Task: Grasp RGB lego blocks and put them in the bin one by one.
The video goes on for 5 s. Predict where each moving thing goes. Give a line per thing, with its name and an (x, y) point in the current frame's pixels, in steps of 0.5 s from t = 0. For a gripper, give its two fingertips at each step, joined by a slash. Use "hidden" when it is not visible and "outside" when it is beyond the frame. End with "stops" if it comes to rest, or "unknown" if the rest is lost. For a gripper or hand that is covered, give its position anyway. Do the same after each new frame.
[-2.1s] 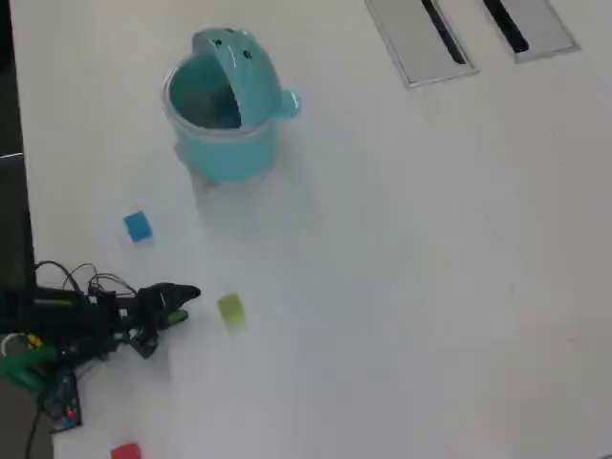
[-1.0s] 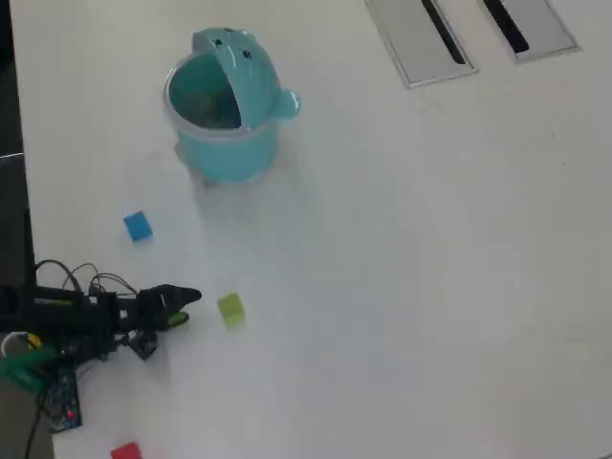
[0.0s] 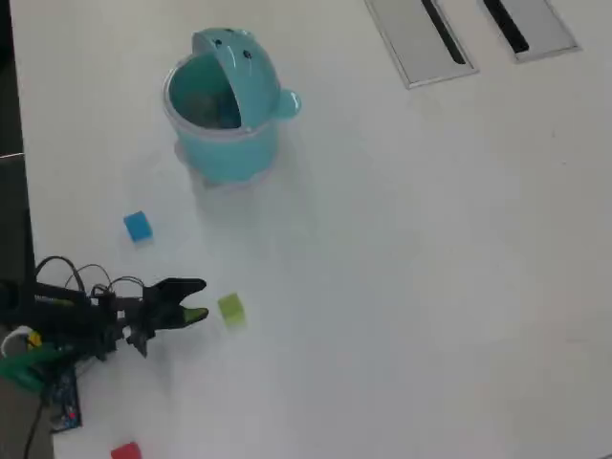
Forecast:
gripper: (208, 287)/(207, 306) (210, 306)/(206, 332) (207, 318)/(201, 345) (200, 319)/(192, 347) (197, 338)/(181, 365) (184, 364)/(163, 388) (179, 394)/(155, 414) (162, 419)/(135, 434) (143, 438)/(114, 449) outside outside

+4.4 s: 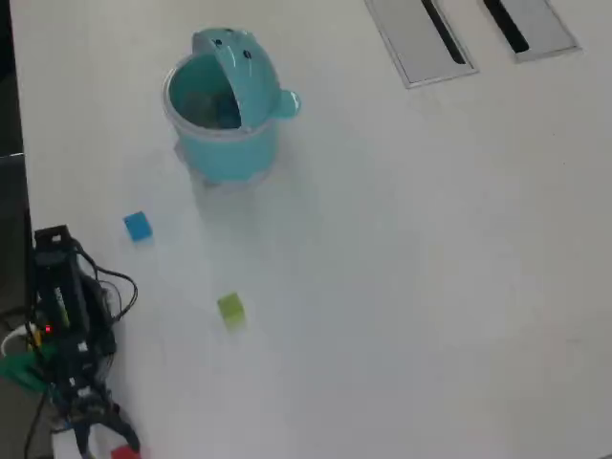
red block: (126, 455) (126, 455) (126, 455) (126, 455) hidden hidden hidden (161, 414) (182, 375) (201, 316) (198, 253)
gripper: (132, 457)/outside outside outside outside outside outside outside (181, 425)/(165, 437) (199, 382)/(187, 397) (221, 313)/(217, 330) (212, 243)/(217, 260)

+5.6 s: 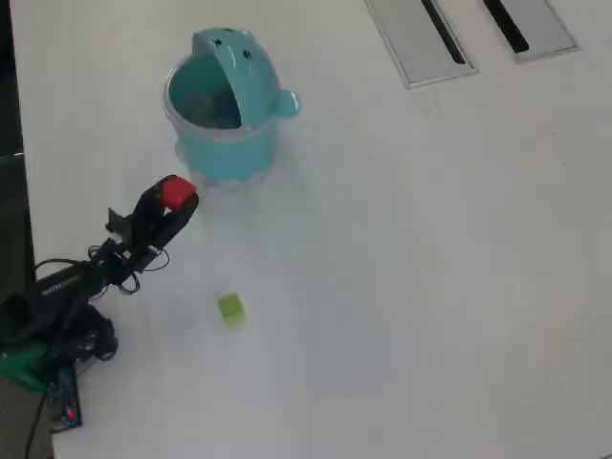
red block: (177, 193) (178, 129) (185, 98) hidden hidden hidden hidden hidden hidden hidden hidden
gripper: (180, 175)/(191, 186) (180, 111)/(193, 117) (184, 80)/(197, 84) (188, 72)/(209, 78) (172, 83)/(193, 88) (150, 119)/(173, 126) (124, 157)/(147, 161) (118, 182)/(141, 184) (132, 208)/(153, 212) (161, 227)/(179, 237) (181, 244)/(195, 258)

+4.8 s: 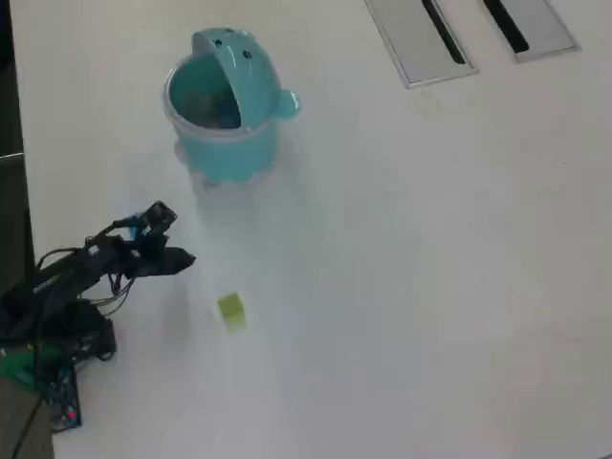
green block: (230, 309) (230, 309) (230, 309) (230, 309) (230, 309) (230, 309) (236, 309) (235, 296) (226, 246) (202, 174) (180, 107)
gripper: (174, 238)/(190, 251) (194, 251)/(207, 267) (208, 265)/(219, 282) (222, 281)/(230, 300) (224, 285)/(233, 303) (226, 290)/(235, 309) (234, 303)/(239, 315) (235, 296)/(241, 307) (231, 243)/(240, 253) (208, 185)/(219, 195) (164, 88)/(179, 95)

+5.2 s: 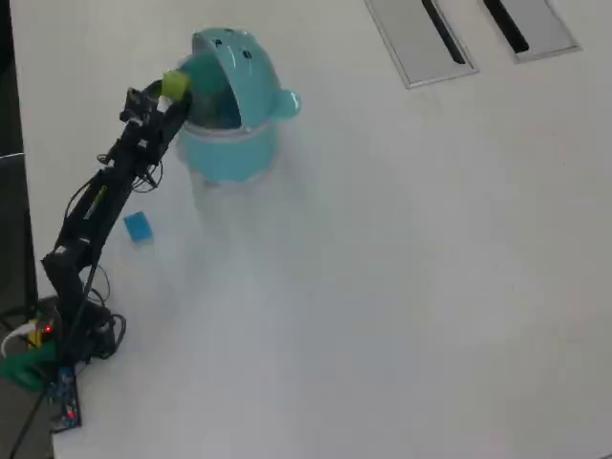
blue block: (138, 226) (138, 226) (138, 226) (138, 226) (138, 226) (138, 226) (138, 223) (139, 220) (140, 217) hidden (145, 89)
gripper: (169, 77)/(184, 84) (185, 85)/(201, 92) (164, 85)/(184, 92) (131, 140)/(153, 143) (117, 179)/(138, 176) (112, 203)/(132, 198) (116, 215)/(137, 210) (127, 224)/(146, 218) (134, 219)/(147, 215) (131, 161)/(145, 160) (135, 80)/(150, 82)

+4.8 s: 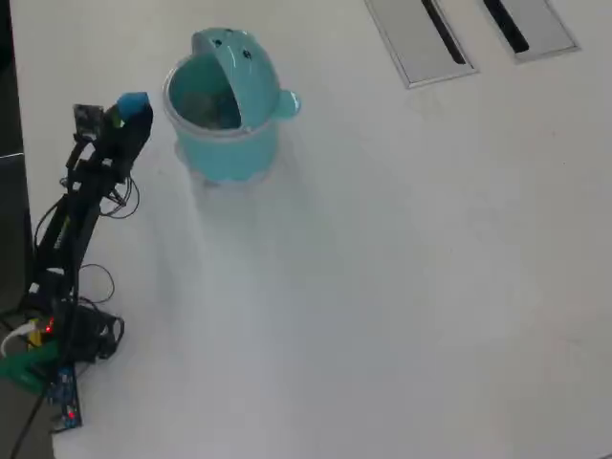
blue block: (133, 106) (163, 62) (201, 105) (216, 122) stops
gripper: (129, 101)/(144, 103) (161, 53)/(176, 56) (188, 60)/(207, 65) (165, 65)/(186, 74) (166, 112)/(186, 125) (181, 120)/(199, 140) (194, 167)/(209, 186) (207, 230)/(217, 246) (198, 263)/(205, 278) (202, 272)/(205, 287) (206, 295)/(196, 307)

